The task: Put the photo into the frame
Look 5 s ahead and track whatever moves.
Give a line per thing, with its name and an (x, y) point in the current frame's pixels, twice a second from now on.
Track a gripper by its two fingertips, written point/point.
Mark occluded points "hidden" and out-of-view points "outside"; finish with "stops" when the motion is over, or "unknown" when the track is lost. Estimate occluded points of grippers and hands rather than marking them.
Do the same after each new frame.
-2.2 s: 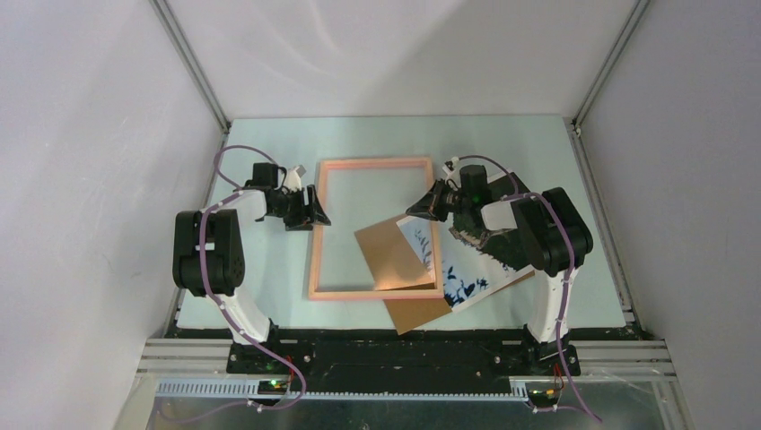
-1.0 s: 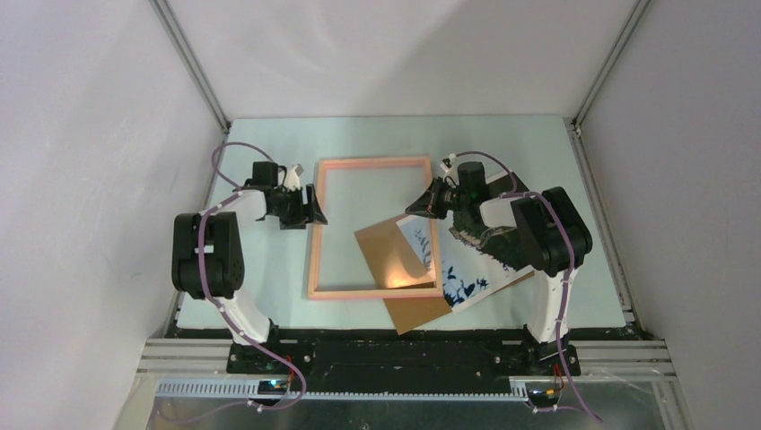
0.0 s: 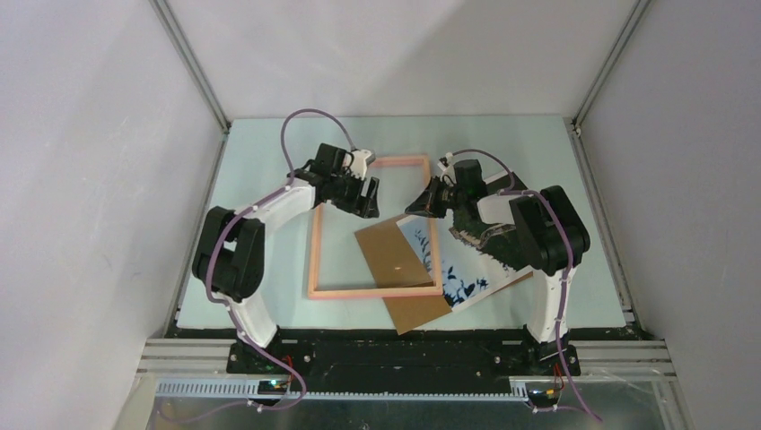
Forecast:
robot's left gripper: (358, 206)/(378, 214) (371, 218)/(391, 228) stops
robot's right gripper: (406, 211)/(406, 211) (406, 211)/(406, 211) (406, 211)/(406, 211) (407, 212)/(408, 213) (406, 213)/(411, 215) (405, 212)/(412, 215) (406, 212)/(415, 215) (414, 209)/(423, 212) stops

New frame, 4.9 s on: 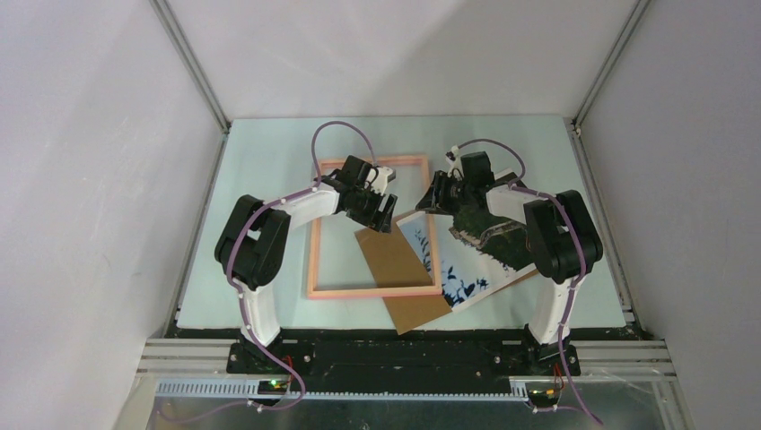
robot's left gripper: (371, 222)/(390, 231) (371, 222)/(390, 231) (370, 222)/(390, 231) (370, 222)/(390, 231) (337, 206)/(363, 213) (307, 213)/(334, 214) (307, 220)/(332, 219) (309, 226)/(334, 225) (310, 226)/(334, 225) (310, 226)/(334, 225) (309, 228)/(326, 227)
robot's right gripper: (416, 208)/(425, 210) (413, 204)/(418, 206) (408, 207)/(412, 209) (405, 210)/(405, 210) (405, 209)/(405, 209) (403, 204)/(403, 204) stops

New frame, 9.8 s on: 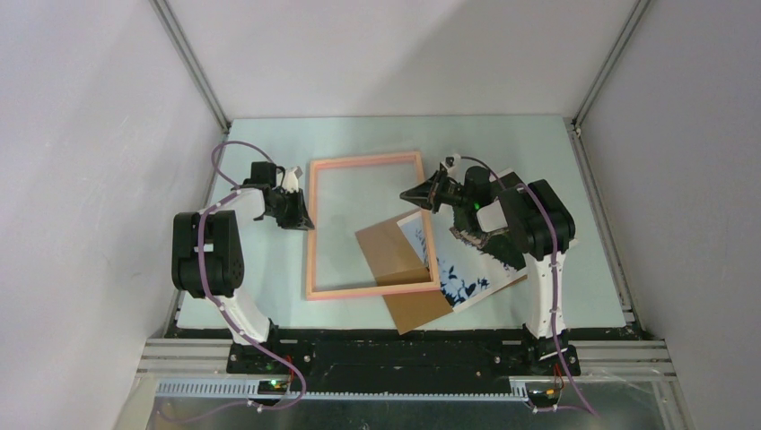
robot's left gripper: (311, 228)/(313, 227) (311, 228)/(313, 227) (311, 228)/(313, 227) (311, 228)/(313, 227) (310, 228)/(313, 227) (310, 228)/(313, 227) (310, 228)/(313, 227) (310, 228)/(313, 227) (309, 227)/(314, 227) (302, 229)/(321, 226) (314, 198)/(340, 199)

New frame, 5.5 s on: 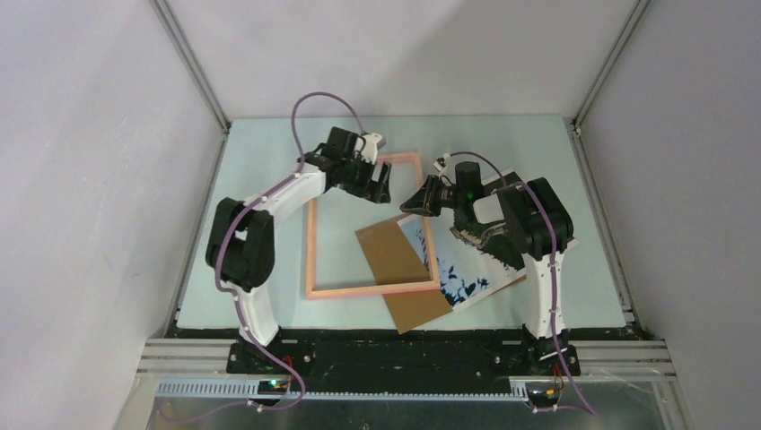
robot's left gripper: (365, 191)/(389, 199) (376, 207)/(398, 216) (375, 213)/(397, 222) (376, 214)/(398, 222) (376, 214)/(398, 222) (376, 215)/(397, 223) (376, 215)/(397, 223) (376, 215)/(397, 223) (376, 215)/(398, 223) (362, 199)/(388, 212) (309, 201)/(338, 208)
robot's right gripper: (400, 207)/(402, 209) (400, 207)/(402, 209) (401, 207)/(402, 209) (401, 206)/(404, 209) (405, 207)/(409, 209) (409, 206)/(413, 208) (415, 203)/(419, 205) (420, 199)/(424, 201) (421, 196)/(426, 197) (425, 194)/(436, 194) (421, 207)/(431, 205)

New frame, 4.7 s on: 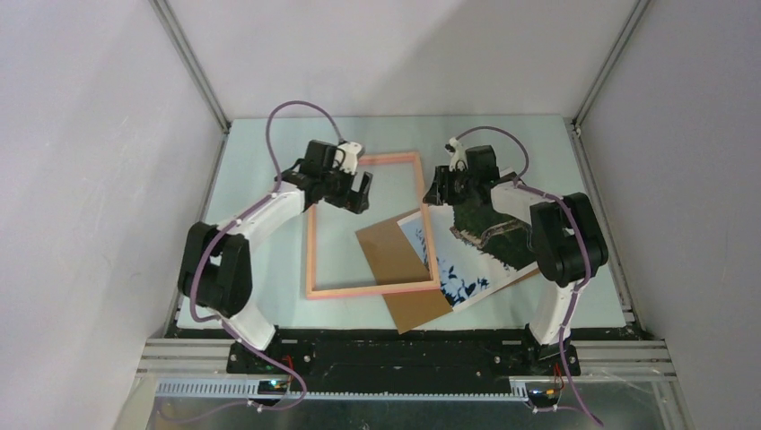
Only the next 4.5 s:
pink wooden picture frame: (371, 223) (371, 223) (371, 223) (354, 231) (346, 234) stops
clear acrylic sheet: (371, 223) (371, 223) (371, 223) (354, 231) (346, 234) stops
robot's left gripper: (340, 194)/(367, 205) (293, 211)/(323, 214) (288, 220)/(317, 221) (284, 226)/(312, 226) (281, 232)/(301, 230) (276, 233)/(295, 231) stops
robot's right gripper: (424, 200)/(434, 199) (420, 215)/(430, 213) (425, 221)/(428, 220) (413, 227)/(415, 226) (403, 232)/(406, 231) (404, 239)/(413, 234) (398, 264)/(408, 254) (400, 277)/(410, 262) (402, 274)/(412, 259) (412, 248)/(424, 236)

